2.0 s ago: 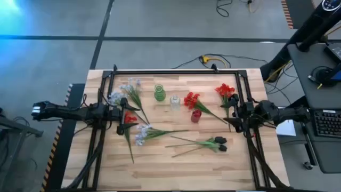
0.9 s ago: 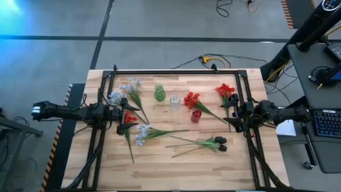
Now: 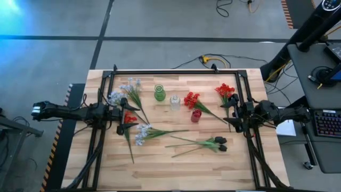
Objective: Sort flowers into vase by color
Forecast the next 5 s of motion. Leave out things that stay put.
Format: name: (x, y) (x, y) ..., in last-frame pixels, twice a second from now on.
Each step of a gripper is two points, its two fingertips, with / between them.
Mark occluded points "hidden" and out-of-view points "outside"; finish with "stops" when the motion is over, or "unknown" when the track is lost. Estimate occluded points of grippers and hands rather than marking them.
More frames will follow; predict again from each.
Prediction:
robot's left gripper: (140, 111)/(139, 124) (140, 111)/(139, 124) (134, 105)/(132, 118) (132, 93)/(132, 102) (136, 96)/(137, 105) (144, 101)/(147, 112) (145, 101)/(147, 113) (144, 95)/(147, 107) (142, 90)/(147, 102) (134, 88)/(140, 99) (129, 89)/(136, 99)
robot's right gripper: (219, 120)/(217, 109) (220, 119)/(217, 108) (221, 118)/(218, 108) (219, 104)/(219, 96) (215, 108)/(214, 101) (202, 111)/(203, 103) (193, 116)/(194, 107) (190, 118)/(193, 110) (208, 110)/(213, 103) (211, 114)/(215, 107) (211, 115)/(214, 108)

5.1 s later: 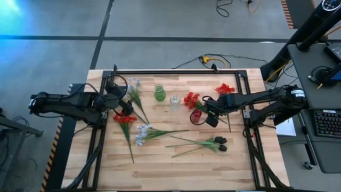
robot's left gripper: (128, 87)/(136, 96) (127, 84)/(135, 94) (128, 85)/(136, 94) (142, 96)/(147, 107) (150, 120)/(151, 133) (151, 125)/(152, 138) (144, 114)/(149, 126) stops
robot's right gripper: (211, 115)/(214, 108) (214, 114)/(219, 108) (219, 130)/(224, 124) (209, 140)/(210, 133) (199, 145)/(199, 136) (195, 150)/(195, 142) (195, 150)/(195, 142) (195, 147)/(196, 141) (198, 145)/(198, 142) stops

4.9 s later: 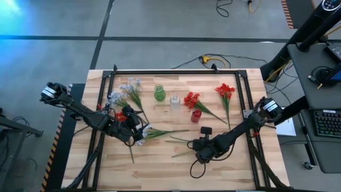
black tulip: (201, 141) (201, 141) (202, 139) (204, 135) (207, 130) (208, 125) (207, 115) (206, 102) (207, 86) (210, 74) (208, 66)
robot's left gripper: (144, 112)/(149, 124) (144, 112)/(149, 123) (144, 112)/(149, 123) (144, 112)/(149, 123) (144, 112)/(149, 123) (144, 111)/(149, 122) (144, 111)/(149, 122) (144, 116)/(148, 127) (142, 111)/(147, 122) (138, 100)/(145, 110) (137, 90)/(145, 99)
robot's right gripper: (198, 143)/(198, 143) (198, 142)/(198, 142) (198, 141)/(198, 141) (202, 133)/(202, 133) (203, 132)/(203, 132) (203, 127)/(203, 127) (202, 120)/(202, 120) (201, 104)/(201, 104) (205, 85)/(204, 85) (208, 73)/(208, 73) (197, 52)/(197, 51)

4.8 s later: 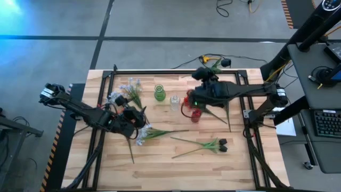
black tulip: (211, 68) (204, 63) (203, 65) (207, 73) (207, 77) (210, 84) (211, 85) (212, 82) (211, 77) (204, 72) (191, 70)
robot's left gripper: (138, 96)/(146, 106) (136, 87)/(145, 96) (141, 93)/(148, 103) (140, 89)/(146, 99) (142, 88)/(148, 99) (143, 88)/(149, 98) (143, 87)/(149, 98) (148, 90)/(153, 101) (144, 81)/(151, 92) (142, 79)/(149, 89) (138, 77)/(146, 86)
robot's right gripper: (206, 68)/(206, 68) (189, 46)/(189, 46) (192, 66)/(192, 66) (199, 76)/(199, 76) (204, 76)/(204, 76) (205, 85)/(205, 85) (205, 86)/(205, 86) (207, 79)/(207, 79) (205, 73)/(205, 73) (199, 73)/(199, 73) (184, 70)/(184, 70)

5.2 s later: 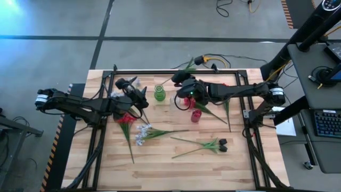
black tulip: (185, 70) (183, 68) (182, 67) (180, 65) (180, 65) (180, 66) (175, 71) (173, 72) stops
robot's left gripper: (138, 77)/(146, 86) (130, 76)/(140, 84) (150, 96)/(153, 108) (147, 100)/(146, 115) (138, 92)/(139, 107) (131, 90)/(132, 104) (132, 90)/(133, 104) stops
robot's right gripper: (181, 71)/(181, 71) (178, 66)/(178, 66) (176, 67)/(176, 67) (176, 67)/(176, 67) (177, 67)/(176, 67) (176, 68)/(176, 68) (173, 73)/(173, 73) (169, 76)/(169, 76) stops

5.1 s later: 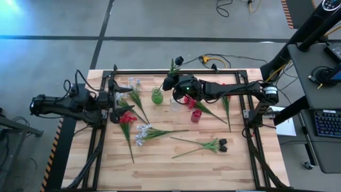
black tulip: (171, 71) (171, 71) (172, 71) (172, 71) (171, 72) (170, 74) (166, 77) (165, 76) stops
robot's right gripper: (168, 75)/(168, 75) (168, 75)/(168, 75) (168, 75)/(168, 75) (168, 75)/(168, 75) (168, 74)/(167, 74) (167, 74)/(165, 74) (168, 73)/(165, 73) (167, 72)/(164, 72) (166, 70)/(162, 69) stops

